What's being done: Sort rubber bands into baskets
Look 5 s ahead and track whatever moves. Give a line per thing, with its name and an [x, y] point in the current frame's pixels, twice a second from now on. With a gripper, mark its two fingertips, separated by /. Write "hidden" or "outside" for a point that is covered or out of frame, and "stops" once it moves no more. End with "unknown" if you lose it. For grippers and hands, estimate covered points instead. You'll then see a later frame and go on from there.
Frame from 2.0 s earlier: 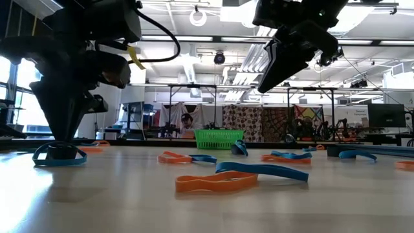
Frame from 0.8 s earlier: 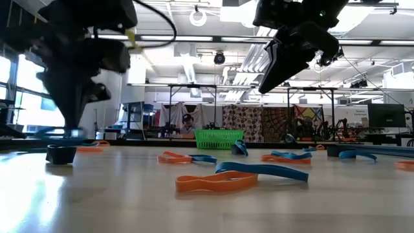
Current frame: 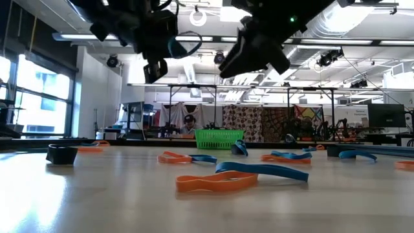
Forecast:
blue rubber band: [185, 45] [193, 50] [195, 52] [217, 51] [260, 46] [347, 52] hidden hidden hidden hidden hidden
robot's left gripper: [185, 54]/[185, 54] [192, 58]/[192, 58] [196, 63]/[196, 63] [196, 67]/[196, 62] [206, 73]/[204, 69] [204, 67]/[203, 64] [204, 68]/[202, 65] [204, 70]/[202, 66] [196, 70]/[195, 68] [187, 77]/[187, 76] [186, 81]/[185, 80]
robot's right gripper: [222, 75]/[221, 69] [207, 55]/[207, 44] [206, 47]/[206, 46] [210, 44]/[210, 44] [251, 41]/[251, 41] [405, 65]/[405, 65] outside outside outside outside outside

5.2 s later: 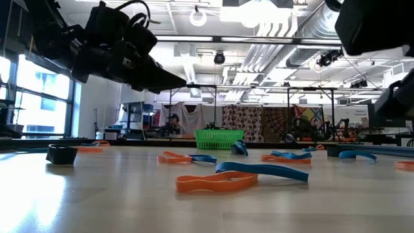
black rubber band: hidden hidden hidden hidden [229, 105] [223, 123] hidden hidden hidden hidden hidden
robot's left gripper: [185, 84]/[184, 83] [185, 85]/[184, 84] [185, 84]/[184, 84] [187, 87]/[186, 87] [187, 86]/[187, 86] [187, 86]/[187, 86] [187, 86]/[187, 86] [187, 86]/[187, 86] [154, 79]/[154, 79] [108, 52]/[108, 52] [22, 86]/[17, 85]
robot's right gripper: outside outside [383, 101]/[383, 101] [243, 92]/[243, 92] [232, 105]/[232, 105] [224, 121]/[224, 121] [223, 127]/[223, 127] [223, 126]/[228, 125] [219, 117]/[219, 117] [228, 81]/[228, 81] [247, 49]/[247, 49]

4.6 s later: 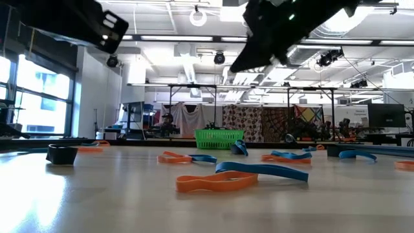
blue rubber band: hidden hidden hidden hidden hidden [61, 158] [214, 92] [230, 77] [236, 69] [284, 51] [386, 61]
robot's left gripper: [96, 40]/[96, 40] [17, 97]/[4, 96] [12, 141]/outside outside outside [83, 119]/[83, 119] [198, 81]/[198, 81] [209, 71]/[209, 71] [218, 65]/[218, 63] [215, 45]/[215, 35] [197, 40]/[195, 30]
robot's right gripper: [231, 71]/[231, 71] [249, 47]/[249, 47] [251, 47]/[251, 47] [253, 46]/[253, 46] [254, 47]/[254, 47] [259, 56]/[259, 56] [243, 69]/[245, 72] [236, 91]/[238, 85] [235, 84]/[235, 84] [277, 54]/[277, 54] outside

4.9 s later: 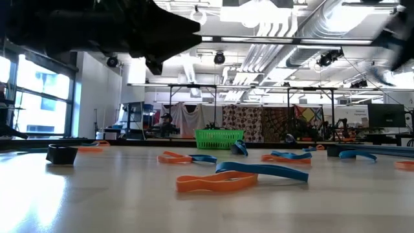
orange rubber band: [406, 165] [406, 165] [406, 165] [406, 165] [406, 165] [406, 165] [404, 162] [407, 165] [408, 166] [408, 167] [397, 161]
robot's left gripper: [200, 38]/[199, 28] [195, 45]/[194, 35] [195, 45]/[193, 35] [195, 44]/[193, 35] [195, 49]/[193, 39] [195, 49]/[193, 40] [195, 51]/[193, 42] [194, 53]/[193, 44] [194, 56]/[192, 47] stops
robot's right gripper: [394, 67]/[394, 67] outside outside outside outside outside [409, 158]/[402, 156] [400, 163]/[400, 163] [395, 146]/[394, 146] [409, 157]/[397, 156] [413, 167]/[411, 167]

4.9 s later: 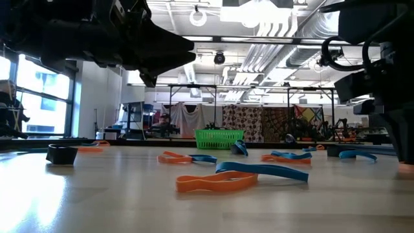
orange rubber band: [408, 168] [351, 135] [293, 102] [258, 81] [257, 77] [256, 74] [248, 76] [223, 60] [120, 29] hidden hidden
robot's left gripper: [194, 56]/[192, 47] [196, 59]/[195, 49] [208, 68]/[212, 59] [218, 58]/[224, 45] [237, 65]/[244, 50] [251, 65]/[256, 53] [254, 54]/[255, 53] [237, 44]/[237, 44] outside outside outside
robot's right gripper: outside/[412, 167] [344, 140]/[344, 140] [272, 89]/[272, 89] [253, 64]/[253, 64] [250, 59]/[250, 59] [249, 58]/[249, 58] [251, 60]/[251, 60] [251, 61]/[253, 62] [253, 63]/[255, 65] [253, 65]/[256, 66] [255, 68]/[257, 69]

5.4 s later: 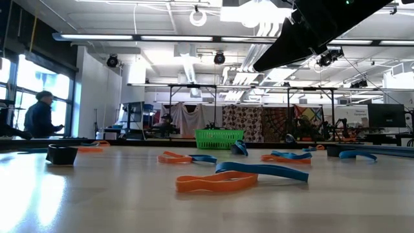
blue rubber band: [310, 150] [310, 150] [310, 150] [310, 150] [310, 150] [310, 150] [310, 150] [307, 150] [302, 144] [305, 114] [332, 76]
robot's left gripper: outside outside outside [105, 33]/[105, 33] [161, 50]/[161, 50] stops
robot's right gripper: [255, 68]/[257, 69] [255, 68]/[257, 69] [252, 66]/[254, 68] [252, 89]/[252, 89] [277, 117]/[283, 116] [301, 135]/[312, 134] [303, 143]/[314, 145] [300, 152]/[308, 153] [300, 145]/[301, 145] [304, 109]/[304, 109] [358, 64]/[358, 64]

